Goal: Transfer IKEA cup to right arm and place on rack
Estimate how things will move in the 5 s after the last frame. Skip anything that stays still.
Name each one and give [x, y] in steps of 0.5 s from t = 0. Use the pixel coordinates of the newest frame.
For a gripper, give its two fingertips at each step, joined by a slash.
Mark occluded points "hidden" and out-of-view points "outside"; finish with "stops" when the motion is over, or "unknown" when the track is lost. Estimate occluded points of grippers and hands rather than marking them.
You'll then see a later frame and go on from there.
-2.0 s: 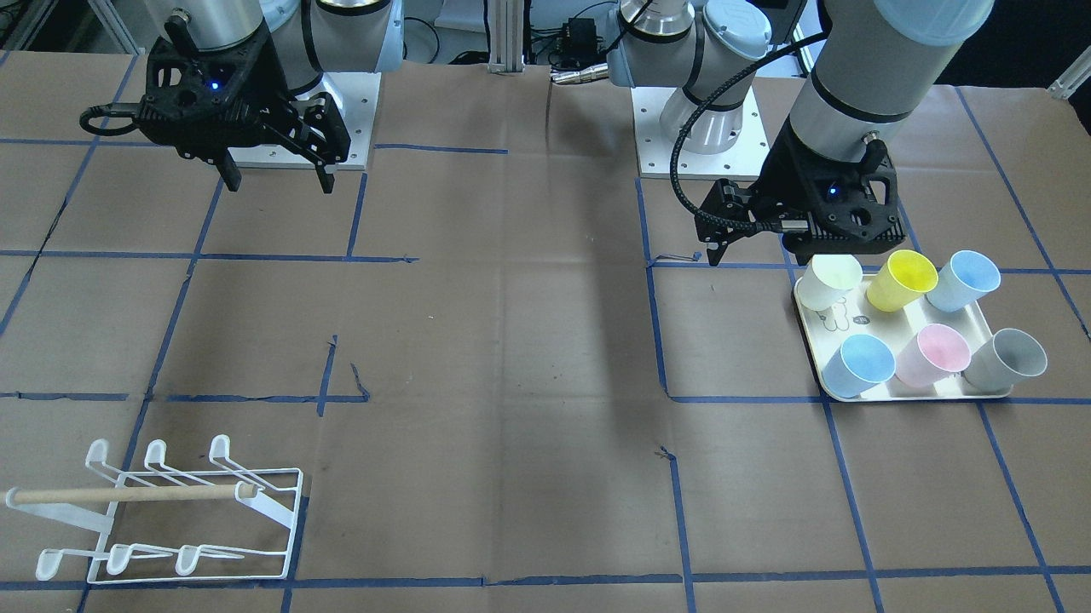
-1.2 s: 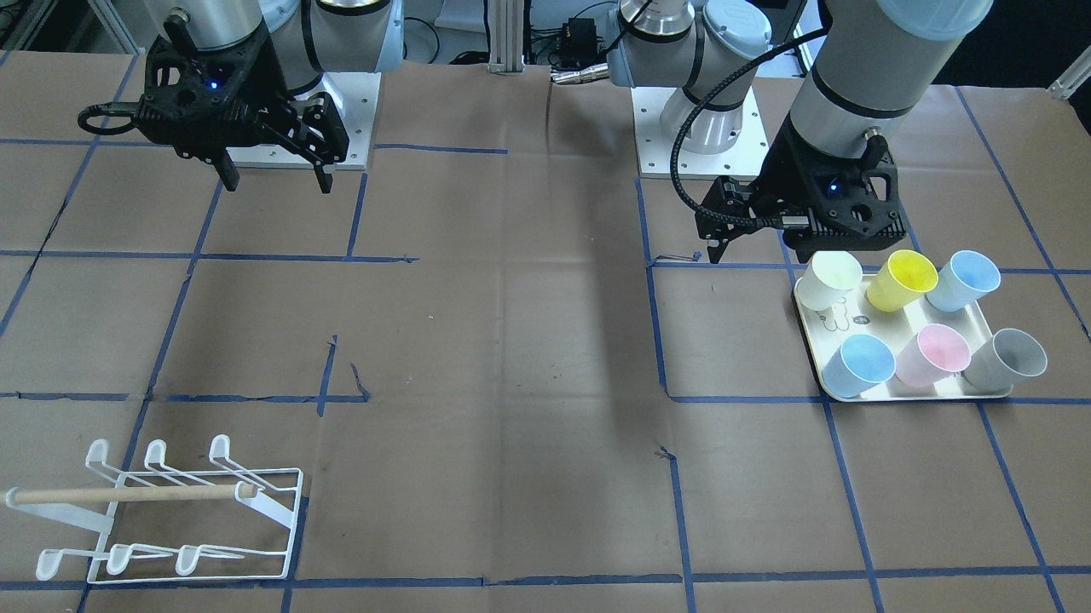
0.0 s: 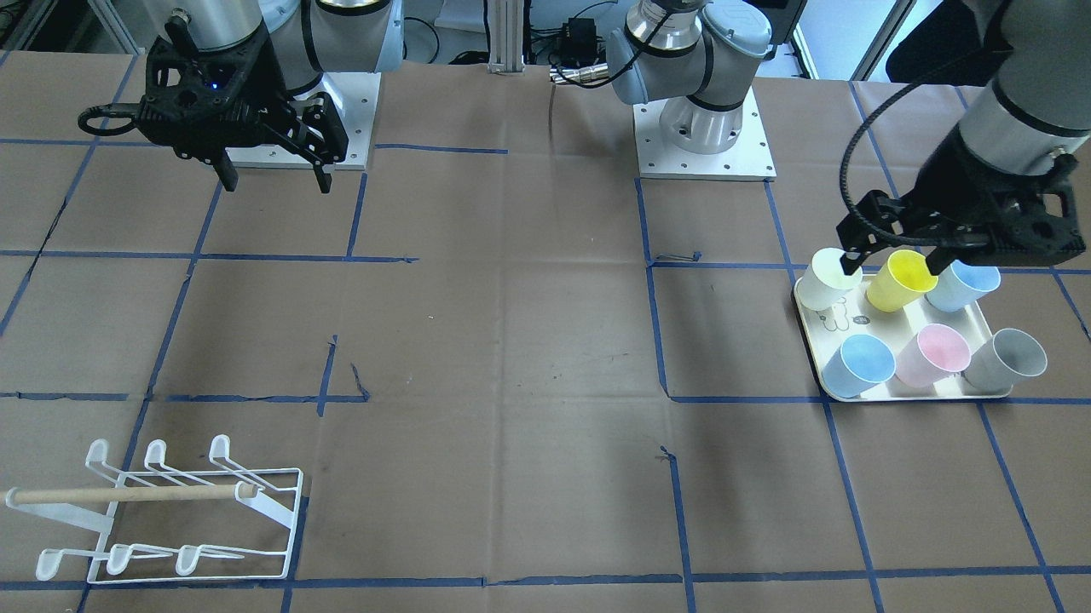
light blue cup: [859, 364] [859, 364] [859, 364] [859, 364] [859, 364] [859, 364] [859, 364] [859, 364] [871, 358] [883, 351] [791, 340]
robot's left gripper: [927, 269]/[849, 268] [982, 273]/[910, 274] [934, 303]/[870, 308] [884, 335]/[822, 337] [873, 354]/[813, 354] [863, 358]/[805, 357] [854, 360]/[811, 360] [843, 361]/[842, 361] [868, 351]/[866, 351] [870, 332]/[869, 332] [780, 313]/[778, 313]
robot's right gripper: [324, 188]/[239, 186] [327, 194]/[242, 193] [341, 239]/[258, 240] [370, 257]/[293, 260] [410, 263]/[346, 278] [432, 233]/[386, 262] [421, 210]/[394, 247] [408, 206]/[395, 242] [402, 210]/[391, 245] stops

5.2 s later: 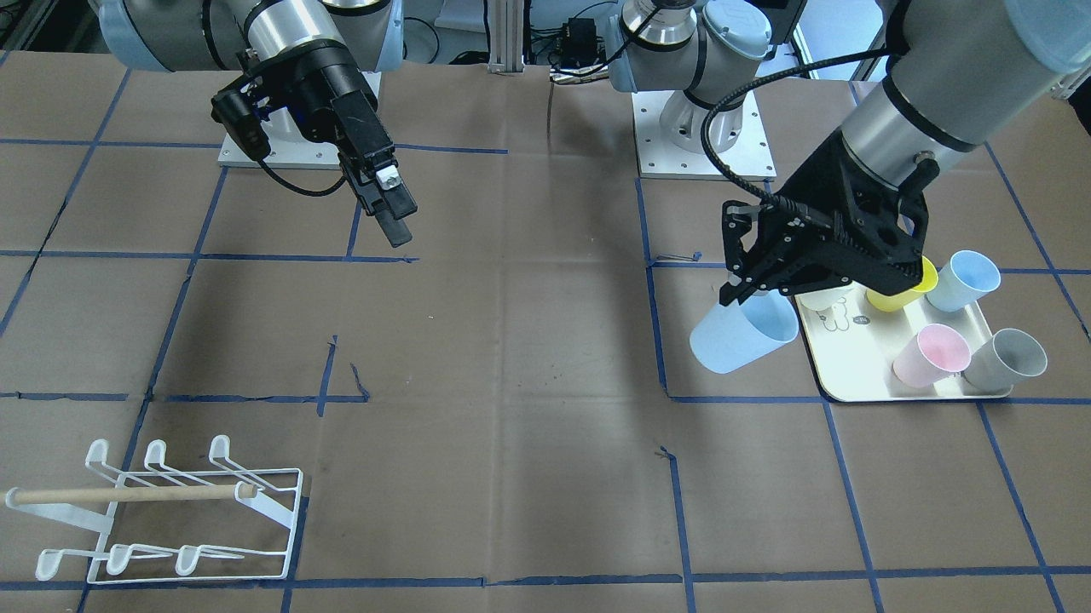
light blue cup: [743, 334] [664, 334] [595, 327] [557, 301] [518, 275] stops
robot's left gripper: [728, 302]/[726, 301] [642, 293]/[640, 291] [590, 282]/[588, 280] [547, 257]/[545, 256] [517, 234]/[516, 233] [516, 231]/[515, 230] [516, 231]/[515, 229] [517, 230]/[515, 228] [517, 229]/[516, 227] [518, 228]/[516, 226] [529, 238]/[510, 211]
robot's right gripper: [406, 217]/[404, 243] [418, 226]/[415, 244] [423, 228]/[425, 241] [438, 224]/[444, 234] [445, 238]/[452, 243] [460, 260]/[466, 258] [477, 283]/[481, 276] [491, 292]/[493, 283] [501, 290]/[501, 282] stops

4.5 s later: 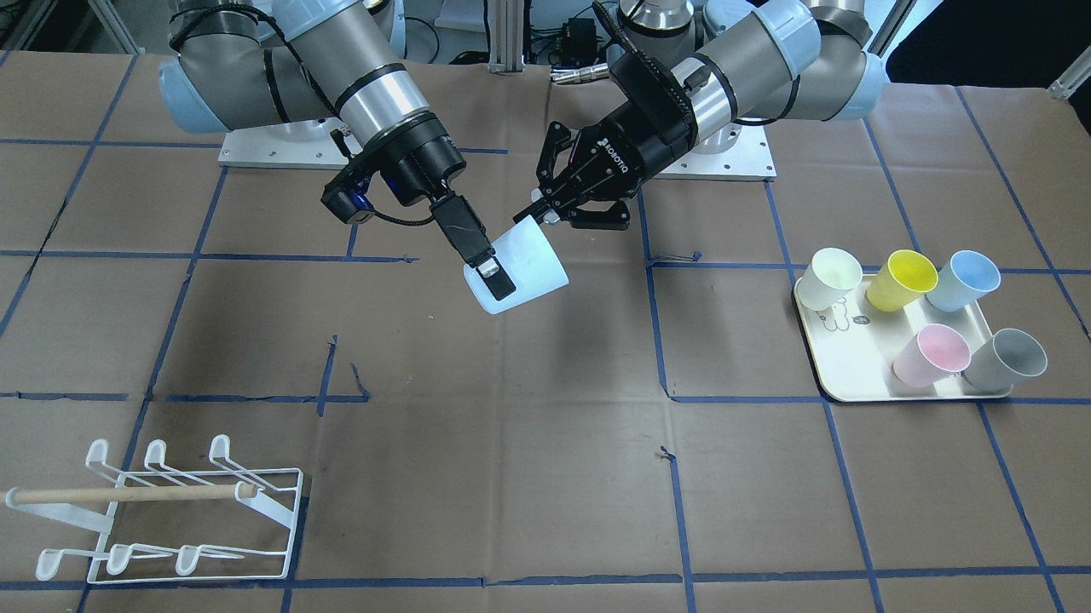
light blue cup: [518, 267] [515, 269] [511, 270] [501, 274] [414, 310] [316, 364] [195, 454] [139, 512] [129, 545] [128, 569] [155, 565]
robot's left gripper: [518, 228]/[516, 226] [530, 239]/[509, 211] [567, 261]/[517, 195] [673, 292]/[605, 233] [783, 337]/[705, 307] [811, 308]/[733, 306] [795, 235]/[717, 242] [795, 215]/[718, 220] [850, 204]/[779, 203] [886, 205]/[820, 201] [885, 219]/[822, 216]
robot's right gripper: [507, 293]/[506, 286] [508, 293]/[507, 287] [507, 293]/[506, 287] [495, 301]/[495, 296] [426, 331]/[417, 334] [309, 373]/[279, 383] [189, 476]/[128, 480] [151, 537]/[78, 538] [130, 585]/[58, 585] [143, 595]/[73, 594] [160, 597]/[94, 596]

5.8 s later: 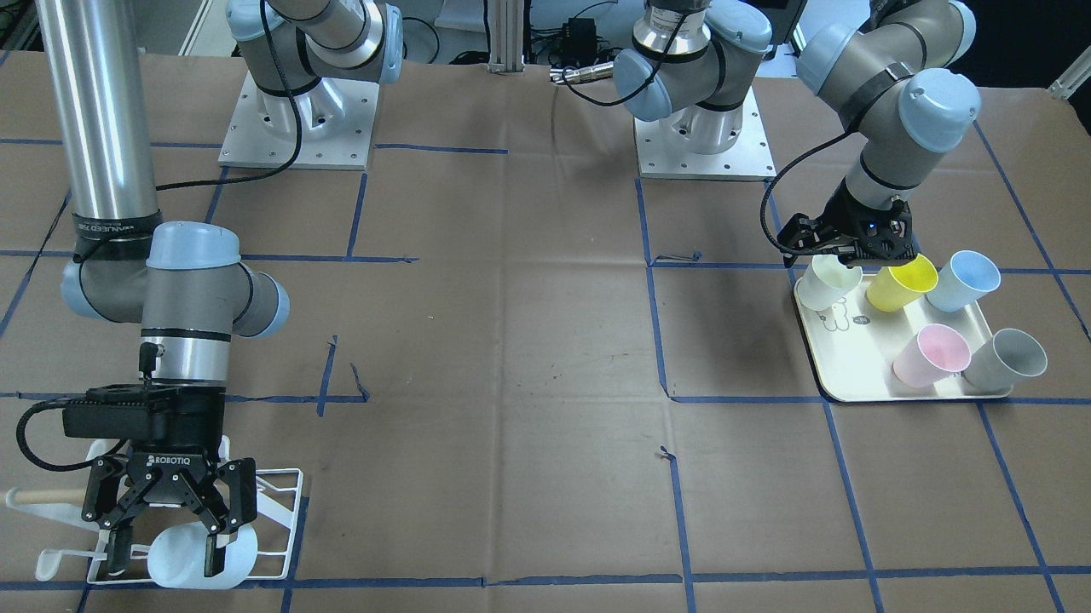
white cup: [829, 279] [829, 279] [829, 279] [842, 284] [838, 300] [834, 317] [815, 332] [725, 341] [635, 349] [599, 334] [572, 313]
robot's left gripper: [844, 264]/[788, 263] [839, 268]/[787, 268] [821, 272]/[800, 272] [827, 273]/[825, 273] [866, 274]/[864, 274] [878, 282]/[876, 281] [801, 302]/[799, 301] [711, 327]/[710, 326] [629, 320]/[627, 318] [557, 278]/[555, 276] [551, 269]/[549, 267]
robot's right gripper: [207, 574]/[120, 571] [190, 556]/[92, 555] [167, 447]/[63, 448] [299, 296]/[222, 328] [412, 218]/[373, 268] [421, 185]/[411, 236] [417, 177]/[429, 222] [415, 179]/[437, 218] [428, 193]/[447, 224] [437, 220]/[454, 237] [451, 241]/[465, 253]

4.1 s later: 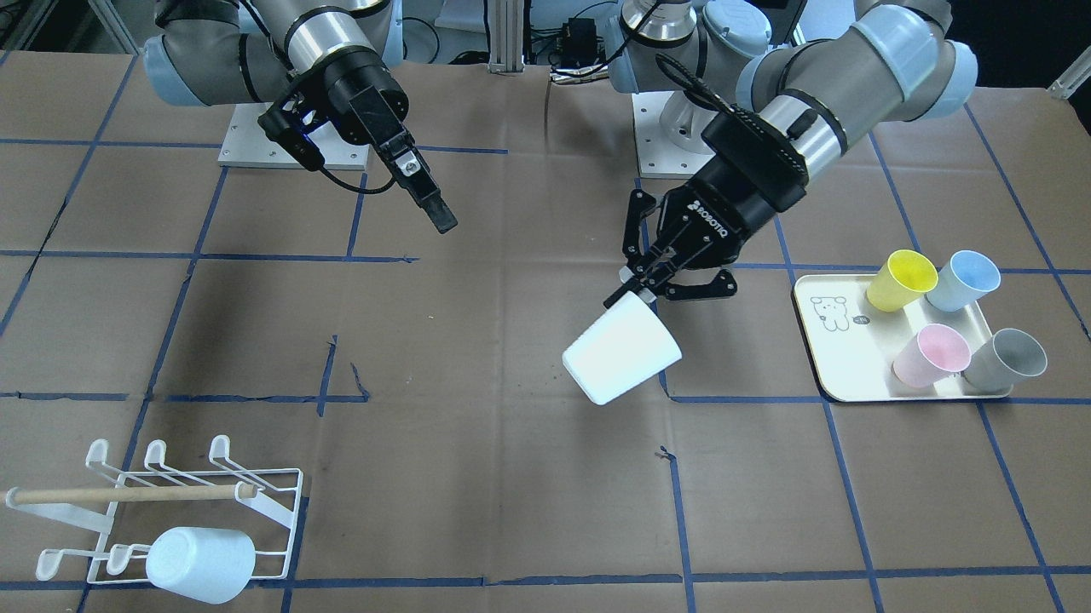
white cup: [620, 351] [594, 330] [568, 310] [559, 302] [559, 301] [559, 300] [559, 299] [559, 297] [560, 295] [561, 293] [510, 317]
robot's left gripper: [611, 312]/[610, 310] [554, 274]/[553, 273] [551, 269]/[549, 267] [551, 268]/[549, 266] [551, 268]/[549, 266] [551, 266]/[549, 265] [551, 264]/[550, 262] [551, 263]/[550, 261] [551, 262]/[550, 259] [568, 275]/[541, 244] [647, 302]/[582, 239]
robot's right gripper: [430, 199]/[449, 227] [438, 223]/[455, 240] [454, 243]/[467, 256] [480, 258]/[488, 268] [502, 274]/[505, 284] [539, 295]/[535, 303] [554, 312]/[547, 318] [563, 317]/[556, 321] stops

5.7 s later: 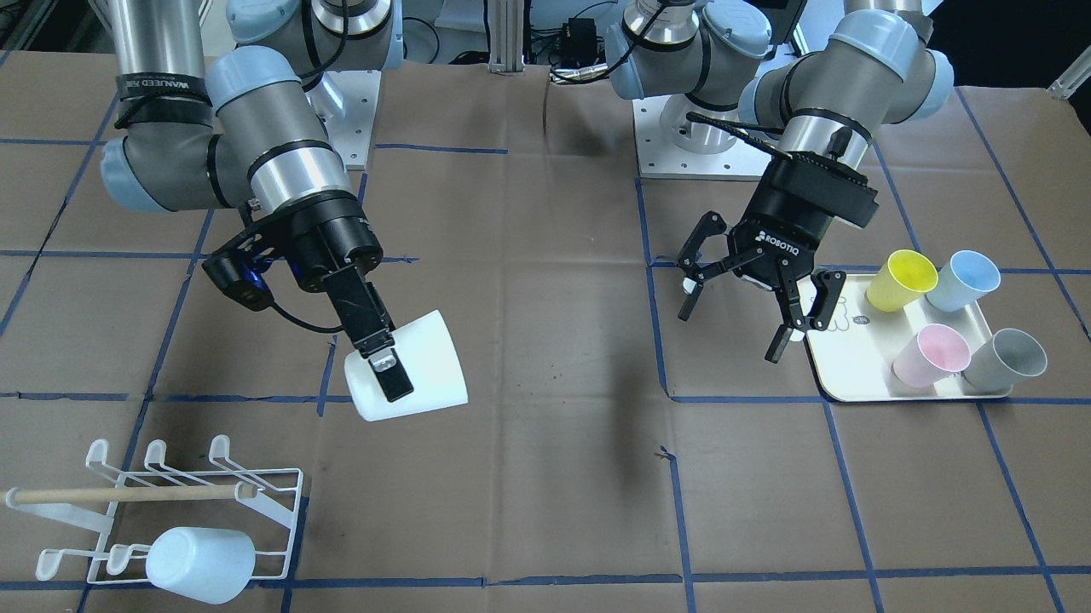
white cup: [406, 366] [254, 419] [102, 473] [40, 519] [23, 563] [29, 576] [48, 572] [68, 568] [75, 568] stops
robot's left gripper: [762, 360]/[682, 321] [792, 367]/[713, 356] [786, 286]/[708, 285] [781, 245]/[703, 244] [781, 235]/[704, 236] stops
robot's right gripper: [407, 394]/[415, 398] [263, 445]/[260, 450] [97, 496]/[65, 495] [1, 574]/outside outside [11, 606]/outside [43, 588]/outside [41, 585]/outside outside [26, 505]/outside [141, 433]/[52, 426]

